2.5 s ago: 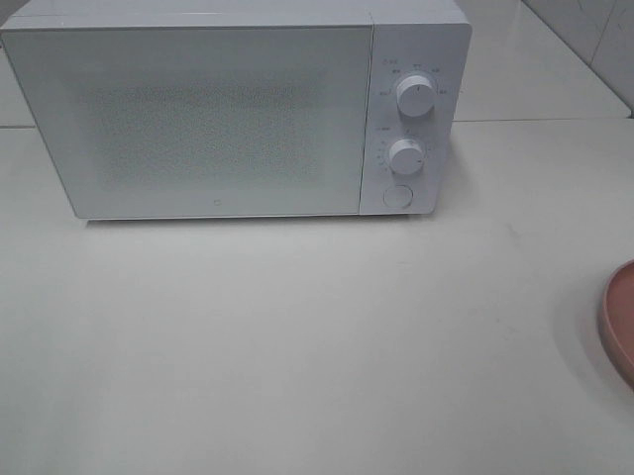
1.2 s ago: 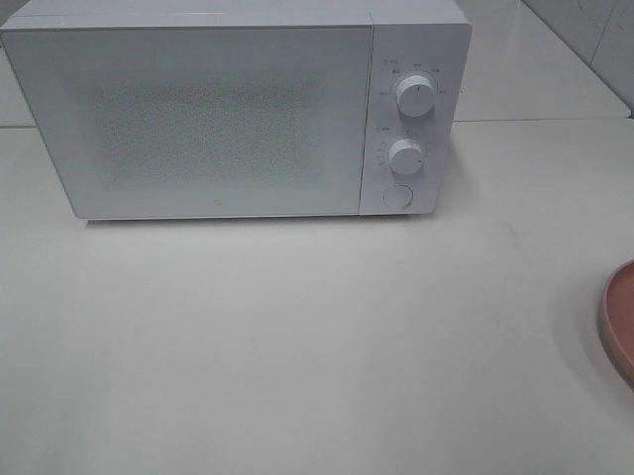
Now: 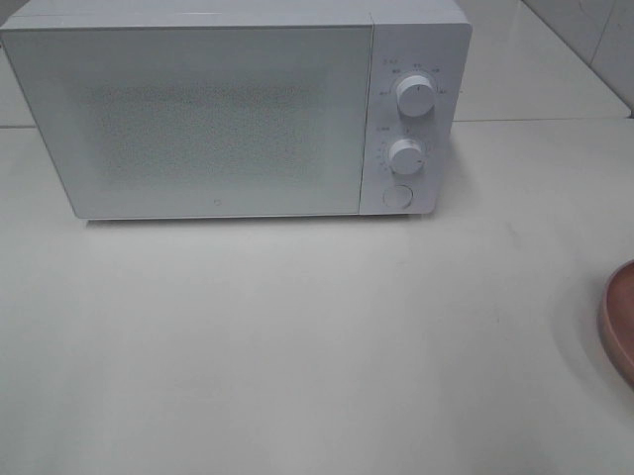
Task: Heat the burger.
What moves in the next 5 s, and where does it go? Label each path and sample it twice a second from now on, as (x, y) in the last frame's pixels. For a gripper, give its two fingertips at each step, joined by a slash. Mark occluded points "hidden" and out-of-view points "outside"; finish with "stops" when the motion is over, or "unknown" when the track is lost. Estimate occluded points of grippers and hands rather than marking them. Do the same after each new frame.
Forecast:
black gripper: outside outside outside outside (458, 198)/(580, 193) (431, 226)/(550, 220) (442, 213)/(544, 243) (486, 207)/(507, 277) (489, 215)/(494, 280) (477, 228)/(481, 268) (448, 220)/(451, 247)

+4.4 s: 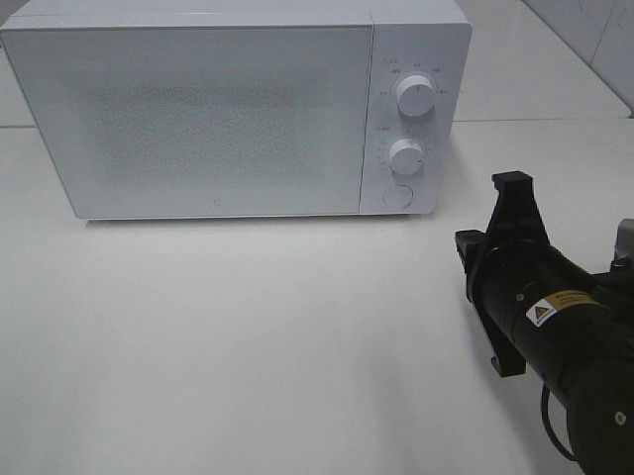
white microwave door: (201, 121) (201, 121) (201, 121) (201, 121) (201, 121) (201, 121) (201, 121) (201, 121) (201, 121) (190, 154) (132, 199)
black gripper: (483, 230)/(487, 272) (454, 221)/(457, 252) (431, 215)/(433, 234) (415, 208)/(417, 220) (407, 199)/(409, 209) (404, 196)/(405, 205) (402, 195)/(403, 203) (400, 195)/(401, 203) (398, 193)/(399, 201) stops

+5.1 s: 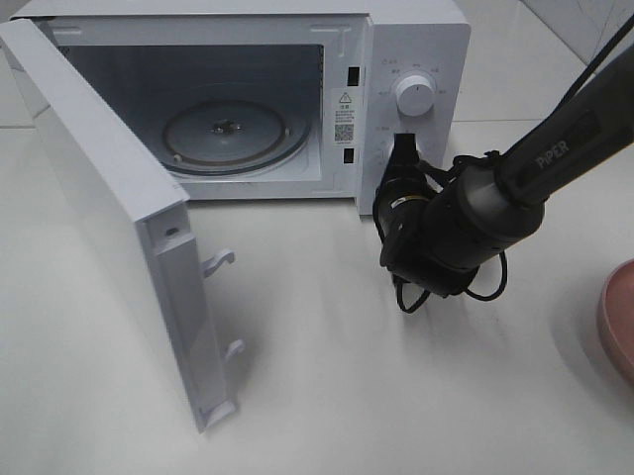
white microwave door: (121, 208) (67, 237) stops
black gripper: (396, 191)/(397, 199) (398, 192)/(399, 200) (403, 193)/(404, 201) (412, 195)/(414, 207) (412, 198)/(415, 216) (405, 202)/(409, 227) (409, 247)/(427, 248) (421, 298)/(457, 273) (459, 333)/(515, 302) (503, 355)/(565, 316) (539, 356)/(598, 316)

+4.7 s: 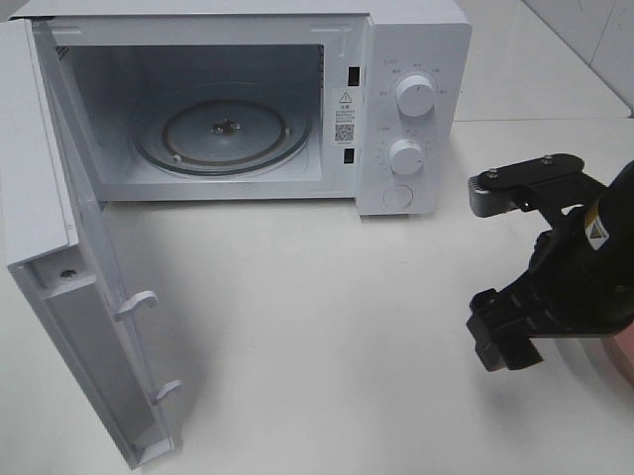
black gripper: (520, 364)/(584, 322) (552, 351)/(607, 313) (583, 337)/(629, 304) (589, 336)/(632, 305) (585, 342)/(632, 311) (576, 354)/(632, 322) (587, 358)/(629, 335) (608, 357)/(622, 346) (611, 359)/(624, 348) (613, 364)/(626, 353) (617, 365)/(629, 354)

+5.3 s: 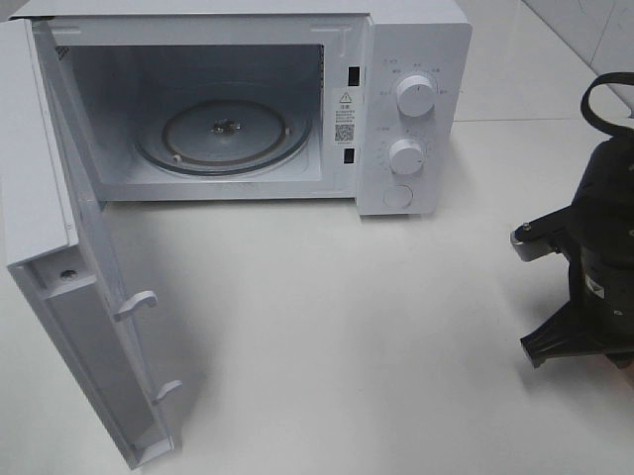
pink plate: (632, 323) hidden hidden hidden (632, 260) (632, 272) (595, 276) (541, 273) (511, 265) (474, 255) (421, 259)
burger: hidden hidden hidden hidden hidden (632, 228) (594, 229) (531, 225) (487, 215) (443, 201) (383, 205)
black gripper: (620, 365)/(631, 354) (621, 346)/(632, 335) (624, 327)/(632, 316) (619, 314)/(627, 303) (607, 317)/(615, 305) (597, 338)/(604, 326) (577, 346)/(582, 333) (551, 343)/(554, 330) (534, 333)/(536, 319) (507, 319)/(508, 306) (472, 320)/(471, 306)

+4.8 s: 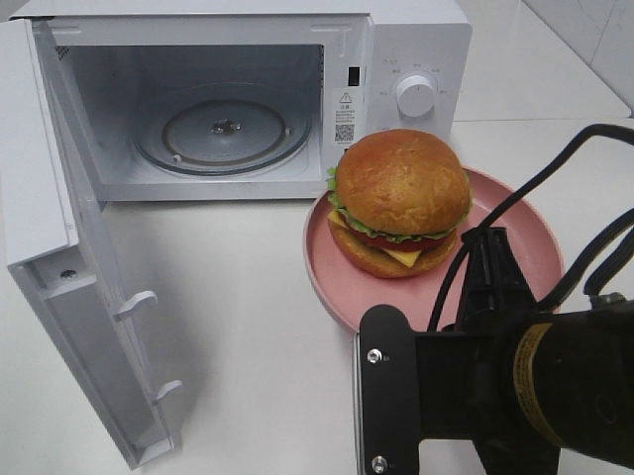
pink plate: (433, 257) (402, 261) (391, 251) (380, 242) (371, 241) (368, 243) (366, 246) (354, 243) (322, 230) (289, 216) (264, 200)
burger: (398, 202) (361, 211) (346, 204) (332, 199) (323, 199) (321, 203) (319, 208) (308, 207) (277, 194) (247, 182) (225, 166)
black gripper: (478, 320)/(478, 306) (462, 321)/(460, 307) (458, 304)/(456, 291) (456, 289)/(452, 276) (455, 279)/(451, 266) (456, 277)/(452, 265) (457, 276)/(452, 264) (445, 270)/(440, 258) (408, 254)/(403, 242) (371, 238)/(366, 226) (338, 220)/(334, 208)

